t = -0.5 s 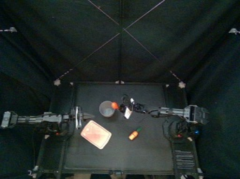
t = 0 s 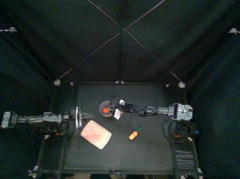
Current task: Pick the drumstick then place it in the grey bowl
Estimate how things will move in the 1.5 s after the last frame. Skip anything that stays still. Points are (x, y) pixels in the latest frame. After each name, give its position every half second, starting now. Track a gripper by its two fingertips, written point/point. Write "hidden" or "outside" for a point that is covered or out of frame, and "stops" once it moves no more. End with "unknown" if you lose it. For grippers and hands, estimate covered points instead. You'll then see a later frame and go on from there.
right gripper: (109, 111)/(109, 109) (109, 113)/(111, 107) (122, 114)/(123, 108) (128, 116)/(129, 111)

